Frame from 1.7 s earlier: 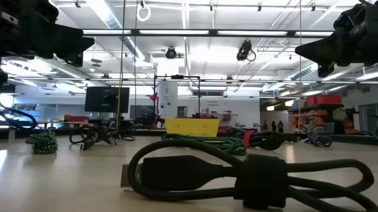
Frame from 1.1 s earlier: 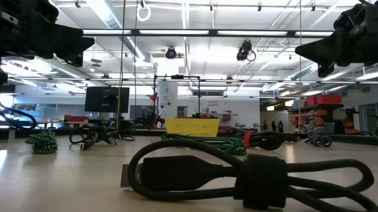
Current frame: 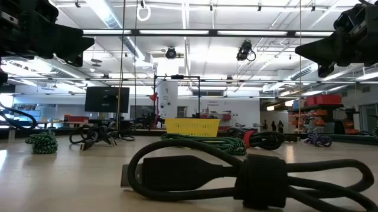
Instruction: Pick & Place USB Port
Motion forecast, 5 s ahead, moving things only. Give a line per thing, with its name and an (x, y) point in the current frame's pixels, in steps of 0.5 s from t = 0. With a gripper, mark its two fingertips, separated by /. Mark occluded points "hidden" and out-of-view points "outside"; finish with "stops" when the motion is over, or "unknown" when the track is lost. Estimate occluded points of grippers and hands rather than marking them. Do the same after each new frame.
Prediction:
robot's left gripper: (93, 43)/(82, 36) (93, 43)/(82, 36) (93, 43)/(82, 36) (93, 43)/(82, 35) (93, 42)/(82, 35) (97, 34)/(88, 25) stops
robot's right gripper: (296, 51)/(295, 52) (296, 51)/(295, 52) (296, 51)/(295, 52) (296, 50)/(295, 50) (303, 14)/(302, 15) (293, 69)/(294, 70) (284, 88)/(283, 88) (300, 113)/(301, 116) (310, 127)/(318, 132) (312, 133)/(325, 138) (311, 146)/(324, 148)

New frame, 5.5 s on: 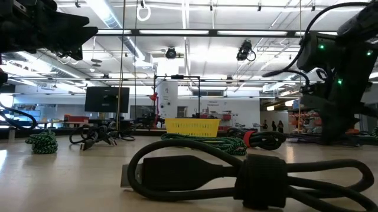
purple braided USB cable: (323, 139) (262, 92) (215, 75) (196, 96) (192, 106) (193, 118) (193, 125) stops
black bundled USB cable: (241, 133) (241, 133) (241, 133) (241, 133) (241, 133) (241, 133) (241, 133) (241, 133) (241, 133) (241, 133) (238, 120)
robot's right gripper: (330, 145)/(331, 145) (255, 71)/(255, 72) (210, 76)/(210, 76) (195, 102)/(195, 102) (193, 111)/(193, 111) (191, 110)/(193, 110) (187, 102)/(190, 103) (213, 105)/(213, 105) (239, 125)/(238, 122) (237, 141)/(235, 135) (238, 144)/(238, 142)

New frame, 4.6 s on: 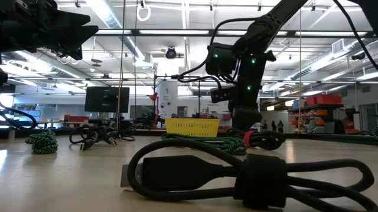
black bundled USB cable: (241, 133) (237, 116) (233, 100) (214, 70) (200, 32) (197, 12) (198, 14) (193, 27) (180, 65) (189, 104) (190, 105)
robot's left gripper: (98, 30)/(90, 21) (98, 30)/(90, 21) (100, 33)/(93, 24) (124, 22)/(122, 15) (165, 12)/(163, 4) (193, 1)/outside (194, 0)/outside (193, 9)/(193, 9) (182, 57)/(182, 56) (193, 95)/(193, 95) (194, 99)/(194, 99)
robot's right gripper: (236, 143)/(234, 136) (238, 144)/(238, 143) (242, 120)/(242, 120) (208, 70)/(208, 70) (191, 19)/(191, 19) (191, 5)/(191, 5) (191, 8)/(191, 8) (194, 20)/(195, 23) (202, 37)/(204, 40) stops

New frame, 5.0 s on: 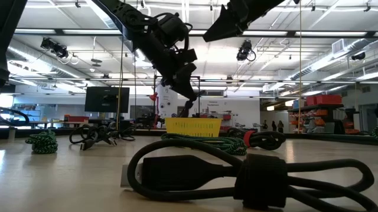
black bundled USB cable: (190, 105) (203, 113) (214, 119) stops
dark purple bundled USB cable: (110, 131) (110, 131) (110, 131) (110, 131) (110, 131) (110, 131) (110, 131) (118, 115) (137, 67) (155, 14) (168, 4)
robot's left gripper: (194, 99)/(194, 99) (191, 100)/(194, 101) (173, 104)/(177, 106) (121, 112)/(125, 115) (104, 128)/(111, 130) (106, 129)/(113, 131) (100, 137)/(106, 138) (107, 134)/(108, 134) (142, 66)/(142, 65) (156, 10)/(156, 9) (171, 9)/(171, 9)
robot's right gripper: (203, 39)/(205, 41) (203, 39)/(205, 41) (206, 43)/(207, 45) (208, 47)/(209, 48) (209, 48)/(210, 49) (209, 48)/(210, 49) (209, 48)/(210, 49) (211, 49)/(212, 51) (203, 38)/(204, 40) (192, 12)/(194, 18) outside/(190, 4)

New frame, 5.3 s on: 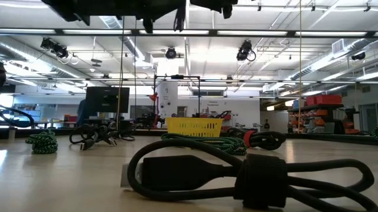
dark purple bundled USB cable: (181, 2) (191, 8) (198, 23) (203, 55) (202, 83) (196, 93) (197, 99) (195, 106) (188, 116) (188, 119) (188, 119)
robot's left gripper: (184, 3)/(184, 2) (194, 7)/(194, 6) (184, 16)/(185, 14) (162, 41)/(162, 38) (163, 50)/(163, 47) (164, 57)/(164, 54) (165, 62)/(165, 60) (165, 62)/(165, 59) (165, 62)/(165, 59) (155, 74)/(154, 72) (122, 100)/(118, 102)
robot's right gripper: outside/(190, 2) outside (193, 14)/(193, 15) (202, 51)/(203, 51) (194, 82)/(194, 82) (192, 90)/(192, 90) (191, 101)/(191, 101) (192, 102)/(192, 102) (190, 100)/(194, 99) (185, 92)/(188, 92) (171, 54)/(170, 61)

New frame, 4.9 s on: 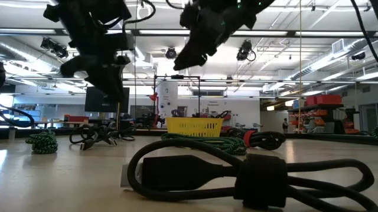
black bundled USB cable: (120, 135) (120, 135) (121, 136) (122, 136) (120, 124) (159, 69) (174, 82) (189, 95) (198, 105) (199, 116) (200, 118)
robot's left gripper: (123, 100)/(120, 101) (115, 123)/(111, 125) (120, 129)/(112, 134) (123, 138)/(120, 139) (119, 123)/(119, 123) (162, 66)/(162, 66) (179, 78)/(179, 78) (198, 95)/(198, 95) (200, 101)/(200, 101) (198, 109)/(199, 108) (187, 100)/(188, 99)
robot's right gripper: (175, 63)/(174, 69) (162, 22)/(158, 32) (162, 15)/(157, 26) (162, 15)/(157, 26) (168, 41)/(167, 46) (172, 50)/(172, 54) (172, 49)/(172, 53) (172, 48)/(172, 52) (172, 48)/(172, 51) (172, 47)/(171, 51) (194, 67)/(193, 70)

